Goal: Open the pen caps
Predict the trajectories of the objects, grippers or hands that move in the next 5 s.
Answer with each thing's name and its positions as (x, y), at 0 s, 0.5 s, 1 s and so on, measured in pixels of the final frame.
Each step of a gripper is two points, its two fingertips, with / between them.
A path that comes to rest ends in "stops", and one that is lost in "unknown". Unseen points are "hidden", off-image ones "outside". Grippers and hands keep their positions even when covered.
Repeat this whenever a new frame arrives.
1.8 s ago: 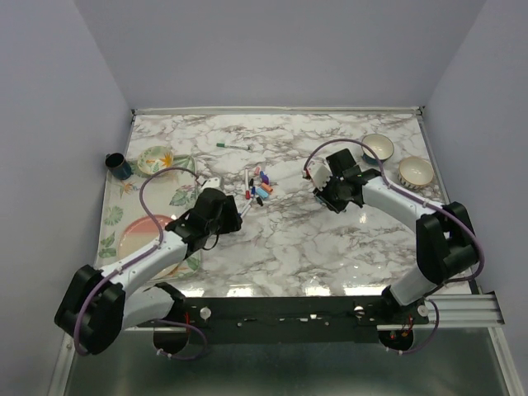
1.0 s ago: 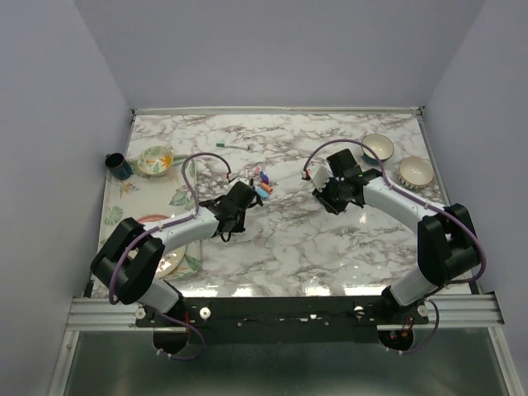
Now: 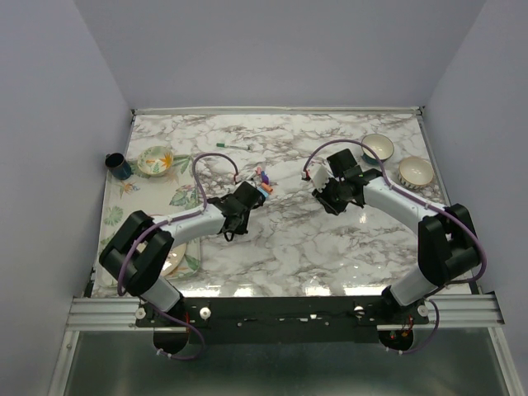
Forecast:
white pen with red tip: hidden hidden (269, 234) (279, 236) (285, 240) (294, 247) (304, 250) (307, 251) (302, 244) (303, 222) (307, 209)
red pen cap: hidden hidden hidden (274, 246) (279, 249) (288, 256) (299, 259) (301, 260) (294, 247) (294, 219) (298, 203)
robot's left gripper: (238, 228)/(239, 229) (250, 239)/(251, 239) (265, 248)/(266, 248) (274, 249)/(275, 250) (278, 251)/(279, 252) (287, 262)/(288, 262) (300, 260)/(301, 261) (300, 262)/(301, 262) (284, 230)/(296, 237) (266, 211)/(284, 214) (280, 199)/(295, 196)
robot's right gripper: (327, 211)/(329, 207) (325, 213)/(328, 209) (317, 213)/(319, 209) (315, 218)/(316, 213) (313, 227)/(314, 221) (317, 250)/(313, 236) (312, 261)/(306, 247) (310, 254)/(310, 253) (306, 245)/(306, 245) (304, 223)/(304, 223) (304, 209)/(304, 209)

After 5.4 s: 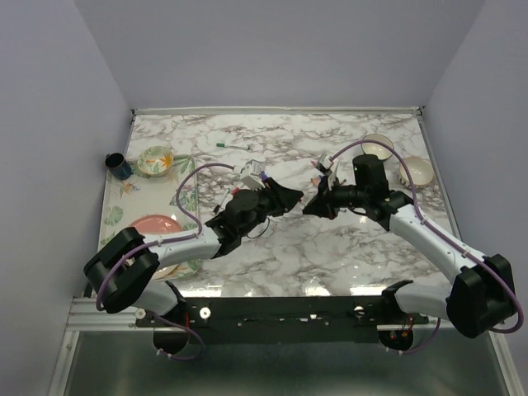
white pen with red tip: (312, 207) (306, 207) (312, 210) hidden hidden hidden hidden hidden (338, 214) stops
red pen cap: (301, 200) (294, 200) hidden hidden (257, 205) stops
robot's left gripper: (296, 193)/(302, 192) (290, 191)/(290, 191) (239, 178)/(239, 178) (247, 200)/(247, 200) (252, 200)/(260, 194) (242, 198)/(257, 188) (218, 189)/(240, 183) (213, 213)/(233, 208) (217, 218)/(237, 213) (222, 220)/(242, 214) (229, 223)/(249, 217)
robot's right gripper: (304, 209)/(304, 209) (299, 208)/(299, 208) (303, 210)/(303, 210) (311, 210)/(311, 210) (315, 208)/(315, 208) (329, 200)/(329, 200) (333, 191)/(333, 191) (330, 209)/(330, 209) (334, 215)/(335, 213) (336, 216)/(338, 214) (338, 213)/(341, 210)

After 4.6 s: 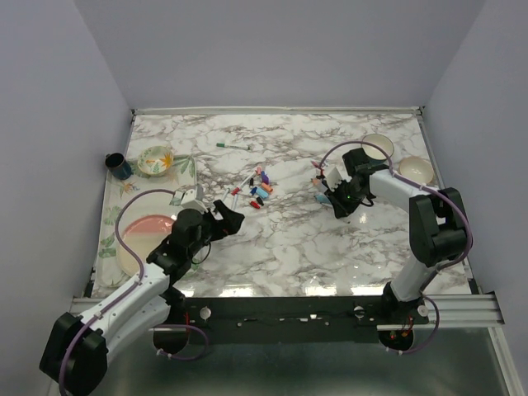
white pen with blue tip: (233, 206) (233, 206) (233, 206) hidden hidden hidden hidden (249, 223) (277, 240) (300, 254) (309, 258)
blue pen cap: hidden hidden hidden (231, 217) hidden hidden hidden (246, 237) (270, 254) (291, 267) (301, 270)
robot's left gripper: (223, 220)/(242, 215) (229, 223)/(249, 218) (230, 217)/(251, 213) (230, 206)/(243, 205) (229, 211)/(236, 211) (233, 215)/(236, 216) (233, 223)/(234, 224) (248, 233)/(249, 233) (275, 251)/(276, 251) (297, 263)/(298, 264) (307, 269)/(307, 269)
robot's right gripper: (336, 216)/(338, 213) (339, 212)/(341, 209) (339, 200)/(341, 197) (336, 200)/(339, 197) (336, 200)/(338, 197) (336, 200)/(338, 197) (335, 201)/(337, 197) (329, 211)/(330, 205) (324, 242)/(322, 224) (325, 251)/(320, 232) (321, 257)/(315, 240)

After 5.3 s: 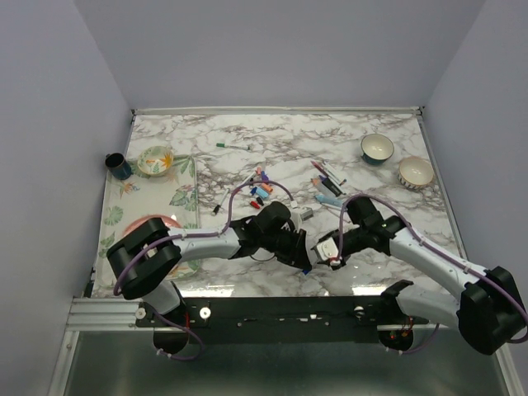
white pen with blue tip: (312, 259) (308, 250) (304, 240) (303, 230) (303, 225) (303, 223) (306, 222) (311, 216) (312, 212) (311, 212) (300, 214)
blue pen cap: (306, 271) (301, 256) (296, 241) (294, 229) (294, 223) (294, 221) (296, 219) (300, 213) (300, 208) (298, 206) (288, 206)
robot's left gripper: (310, 268)/(311, 268) (304, 261)/(307, 262) (267, 221)/(287, 229) (260, 217)/(278, 219) (266, 215)/(283, 214) (273, 211)/(290, 209) (279, 207)/(296, 204) (287, 207)/(304, 204) (295, 200)/(302, 198) (297, 198)/(300, 197) (290, 199)/(291, 198)
robot's right gripper: (317, 262)/(311, 250) (310, 258)/(310, 258) (305, 244)/(305, 244) (304, 231)/(304, 231) (303, 229)/(303, 229) (303, 227)/(303, 227) (304, 226)/(304, 226) (305, 219)/(305, 219) (303, 214)/(303, 214) stops

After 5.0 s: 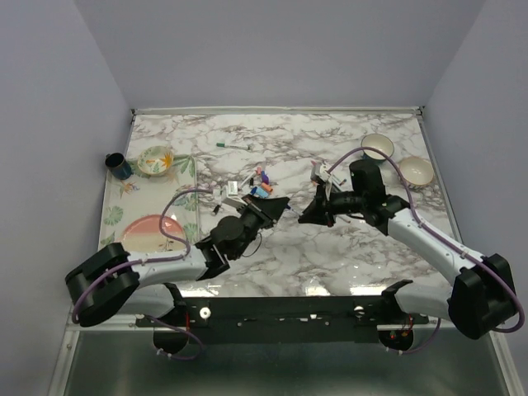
white pen with blue tip: (299, 214) hidden hidden hidden hidden hidden hidden (332, 216) stops
blue pen cap: (287, 206) (245, 199) (238, 220) (239, 229) (240, 235) (241, 237) (242, 239) (244, 238) (247, 235) (253, 225) (252, 215)
robot's left gripper: (286, 197)/(287, 197) (240, 189)/(240, 188) (236, 212)/(237, 212) (237, 223)/(238, 223) (238, 226)/(239, 226) (239, 229)/(240, 229) (240, 230)/(241, 230) (242, 230)/(243, 229) (248, 227)/(248, 226) (253, 218)/(254, 217) (248, 209)/(252, 206)
robot's right gripper: (300, 217)/(300, 217) (304, 227)/(304, 227) (311, 218)/(311, 218) (319, 219)/(319, 219) (322, 222)/(322, 222) (324, 223)/(324, 223) (326, 222)/(327, 221) (328, 218)/(332, 213) (329, 212)/(333, 207) stops

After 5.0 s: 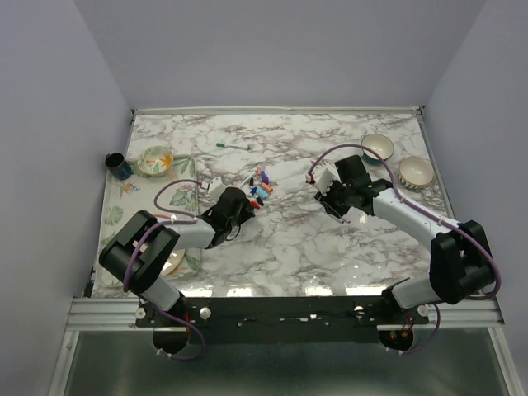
white pen with black cap: hidden hidden hidden hidden hidden hidden hidden (300, 248) (309, 255) (314, 259) (316, 260)
robot's left gripper: (248, 209)/(252, 206) (238, 201)/(248, 195) (219, 200)/(232, 198) (215, 207)/(224, 207) (220, 209)/(221, 209) (229, 208)/(229, 208) (269, 230)/(269, 230) (296, 254)/(296, 254) (309, 263)/(309, 263) (313, 266)/(313, 266) (315, 267)/(315, 267)
robot's right gripper: (327, 211)/(330, 205) (326, 211)/(329, 206) (326, 211)/(329, 206) (325, 212)/(329, 206) (325, 212)/(328, 206) (321, 209)/(324, 203) (317, 229)/(316, 221) (320, 249)/(316, 236) (322, 255)/(315, 238) (323, 259)/(315, 241) (320, 261)/(317, 255)

